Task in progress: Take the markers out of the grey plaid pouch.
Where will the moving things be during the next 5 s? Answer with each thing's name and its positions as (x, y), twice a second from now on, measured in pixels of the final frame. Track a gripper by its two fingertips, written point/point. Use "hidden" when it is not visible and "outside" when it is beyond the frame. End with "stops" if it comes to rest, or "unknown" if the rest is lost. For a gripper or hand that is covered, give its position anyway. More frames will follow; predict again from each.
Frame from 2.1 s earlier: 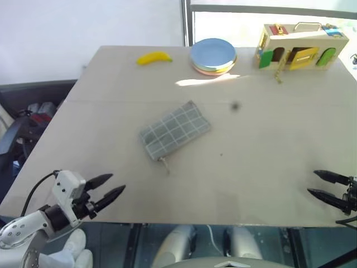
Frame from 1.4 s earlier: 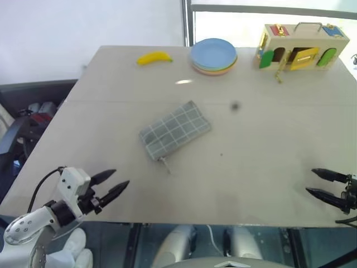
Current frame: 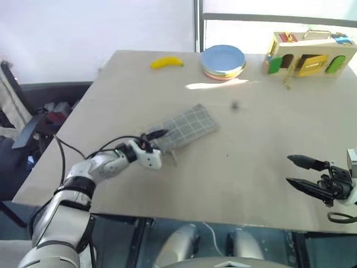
grey plaid pouch: (182, 130) (212, 117) (240, 107) (240, 113) (239, 116) (239, 117) (237, 119) (237, 120) (237, 120) (240, 120) (245, 120)
left gripper: (168, 131)/(166, 138) (194, 124)/(194, 128) (217, 119)/(218, 121) (216, 124)/(218, 127) (217, 126)/(219, 129) (217, 125)/(221, 129) (214, 123)/(222, 133) (213, 129)/(221, 139) (218, 131)/(221, 133) stops
right gripper: (287, 157)/(286, 179) (264, 138)/(257, 159) (242, 117)/(228, 136) (238, 105)/(223, 120) (221, 106)/(210, 118) (215, 112)/(214, 115) (215, 113)/(213, 115) (215, 113)/(213, 115) (219, 112)/(217, 114) (245, 104)/(243, 106) (287, 97)/(284, 101)

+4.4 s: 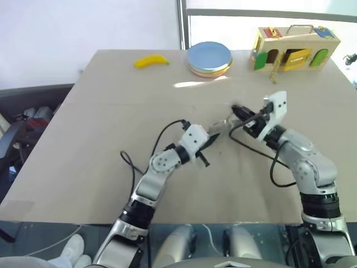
grey plaid pouch: (238, 120) (245, 120) (241, 120) (241, 123) (246, 130) (255, 132) (253, 141) (250, 140) (254, 136) (258, 132) (254, 130)
green highlighter marker: hidden hidden hidden hidden (250, 130) (257, 131) (254, 144) (251, 146) hidden hidden hidden
left gripper: (218, 132)/(220, 134) (220, 131)/(222, 133) (219, 128)/(221, 130) (221, 129)/(223, 131) (224, 133)/(226, 135) (232, 140)/(235, 143) (233, 148)/(235, 151) (232, 145)/(234, 148) (236, 142)/(237, 144) (240, 140)/(241, 142) (234, 141)/(235, 143)
right gripper: (234, 106)/(232, 108) (289, 98)/(288, 100) (276, 93)/(268, 104) (256, 106)/(252, 113) (247, 121)/(243, 128) (252, 120)/(248, 144) (249, 129)/(248, 154) (247, 133)/(247, 149) (250, 132)/(250, 142) (253, 132)/(253, 137) (248, 133)/(249, 138)

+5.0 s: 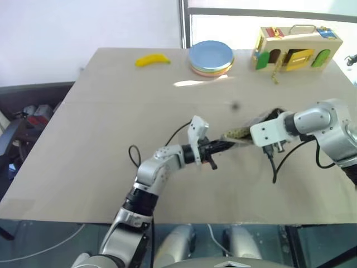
grey plaid pouch: (254, 130) (250, 137) (252, 139) (254, 139) (256, 139) (258, 139) (257, 140) (256, 141) (256, 139) (249, 132) (243, 124)
green highlighter marker: hidden hidden hidden hidden (262, 145) (262, 145) (263, 146) (262, 147) hidden hidden (301, 115)
left gripper: (234, 141)/(235, 143) (231, 138)/(232, 140) (236, 143)/(237, 145) (238, 143)/(239, 145) (239, 143)/(240, 145) (239, 144)/(240, 146) (240, 146)/(241, 149) (240, 146)/(242, 148) (241, 146)/(242, 149) (232, 139)/(233, 142) (223, 132)/(224, 135)
right gripper: (248, 133)/(249, 138) (244, 133)/(244, 144) (246, 134)/(246, 146) (247, 137)/(247, 144) (250, 134)/(250, 147) (253, 134)/(253, 149) (252, 138)/(255, 152) (251, 142)/(254, 152) (252, 143)/(253, 148) (277, 133)/(277, 138) (301, 122)/(300, 128)

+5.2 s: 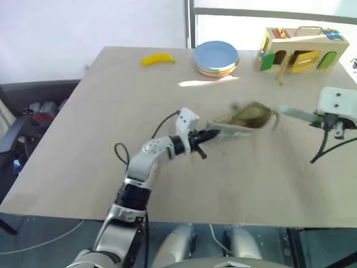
grey plaid pouch: (240, 121) (233, 122) (236, 127) (243, 134) (248, 142) (246, 145) (245, 144) (249, 140) (252, 135) (248, 132) (239, 127)
green highlighter marker: (301, 115) (308, 142) (308, 153) (309, 154) (308, 154) hidden hidden (306, 153) stops
black marker with red cap: hidden (232, 129) (236, 131) hidden (252, 152) hidden hidden hidden hidden hidden (266, 108)
left gripper: (219, 130)/(220, 132) (212, 132)/(213, 134) (215, 138)/(216, 140) (224, 143)/(225, 145) (228, 150)/(229, 152) (228, 152)/(229, 155) (228, 152)/(230, 154) (231, 149)/(232, 152) (233, 142)/(234, 145) (230, 135)/(231, 138) (217, 132)/(218, 134)
right gripper: (311, 118)/(310, 125) (312, 129)/(308, 136) (273, 125)/(271, 130) (245, 130)/(245, 134) (244, 139)/(245, 149) (241, 143)/(244, 157) (240, 145)/(243, 154) (244, 145)/(246, 150) (248, 142)/(249, 146) (247, 137)/(247, 141) (263, 117)/(262, 122)

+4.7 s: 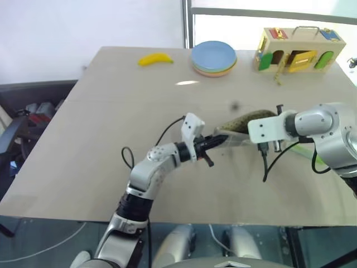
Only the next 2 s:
grey plaid pouch: (247, 131) (234, 124) (201, 113) (189, 122) (180, 130)
black marker with red cap: hidden (266, 108) (286, 157) (292, 157) (296, 158)
left gripper: (228, 135)/(229, 137) (210, 130)/(211, 132) (180, 124)/(182, 126) (169, 134)/(171, 136) (148, 133)/(157, 147)
right gripper: (248, 134)/(248, 138) (273, 106)/(272, 112) (295, 157)/(293, 164) (294, 157)/(291, 166) (282, 159)/(271, 171)

